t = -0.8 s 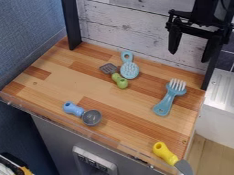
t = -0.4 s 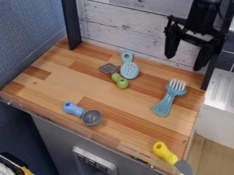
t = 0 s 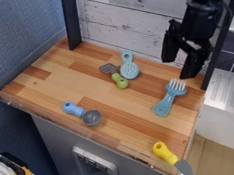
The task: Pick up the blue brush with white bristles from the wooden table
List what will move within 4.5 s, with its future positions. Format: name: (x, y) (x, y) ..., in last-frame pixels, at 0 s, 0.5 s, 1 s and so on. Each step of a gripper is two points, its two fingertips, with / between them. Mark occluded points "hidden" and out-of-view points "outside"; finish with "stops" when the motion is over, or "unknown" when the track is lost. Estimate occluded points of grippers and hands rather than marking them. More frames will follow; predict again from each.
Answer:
blue brush with white bristles: (170, 98) (170, 98) (172, 98) (176, 98) (177, 96) (181, 88) (184, 78) (187, 67) (190, 55) (193, 46)
black robot gripper: (167, 62)/(185, 78) (161, 82)/(179, 99) (159, 102)/(179, 118) (166, 101)/(178, 112) (172, 103)/(176, 106) (174, 96)/(180, 99) (177, 87)/(183, 89) (179, 76)/(187, 77) (182, 64)/(191, 65) (184, 55)/(194, 56)

